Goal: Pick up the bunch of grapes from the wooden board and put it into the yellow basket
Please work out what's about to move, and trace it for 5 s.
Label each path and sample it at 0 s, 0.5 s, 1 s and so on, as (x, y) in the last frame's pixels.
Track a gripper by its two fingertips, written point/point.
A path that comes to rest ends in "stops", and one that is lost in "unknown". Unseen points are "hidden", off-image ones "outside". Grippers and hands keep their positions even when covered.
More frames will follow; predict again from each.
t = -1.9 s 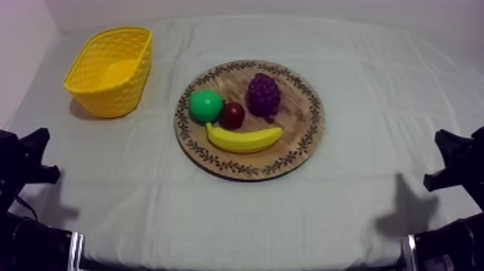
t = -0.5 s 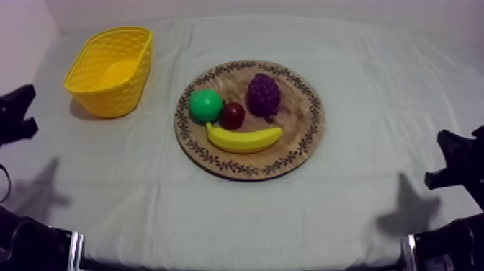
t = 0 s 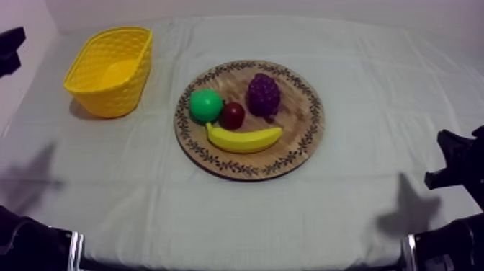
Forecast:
robot's left gripper: (17, 37)/(17, 37) outside outside outside outside outside (267, 1)/(267, 1) (276, 31)/(276, 31) (273, 31)/(273, 31) (254, 38)/(254, 38) (240, 48)/(240, 48)

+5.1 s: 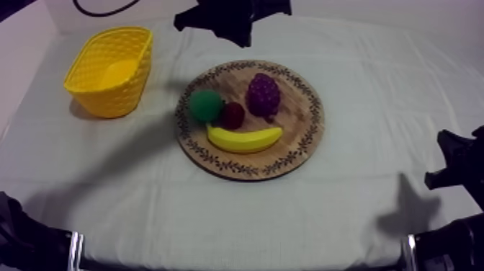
purple bunch of grapes: (263, 96) (263, 96) (263, 96) (263, 96) (263, 96) (263, 96) (263, 96) (263, 97) (262, 97) (262, 98) (258, 78)
robot's left gripper: (241, 49)/(241, 49) (241, 55)/(247, 56) (219, 64)/(268, 67) (226, 72)/(275, 72) (234, 89)/(278, 90) (240, 95)/(279, 97) (243, 94)/(280, 96) (243, 96)/(279, 98) (243, 98)/(277, 100) (246, 96)/(277, 99) (249, 79)/(281, 83)

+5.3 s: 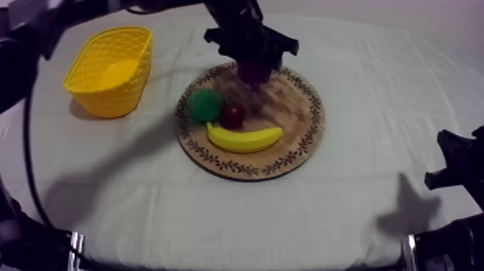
purple bunch of grapes: (255, 66) (195, 62) (134, 59) (74, 55) (92, 33) (98, 34) (98, 48) (106, 60) (119, 73) (124, 78) (125, 77)
robot's left gripper: (241, 64)/(275, 70) (192, 52)/(227, 57) (112, 62)/(145, 65) (67, 52)/(99, 46) (86, 30)/(117, 22) (92, 33)/(120, 28) (90, 50)/(117, 46) (88, 49)/(125, 47) (83, 50)/(123, 45) (63, 69)/(92, 66) (54, 99)/(63, 99)

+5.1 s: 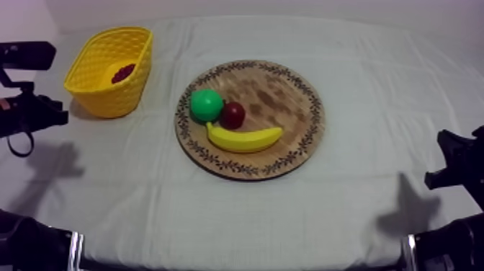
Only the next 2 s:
robot's left gripper: (53, 104)/(58, 105) (43, 125)/(43, 125) (41, 138)/(41, 138) (35, 136)/(35, 136) (41, 135)/(41, 135)

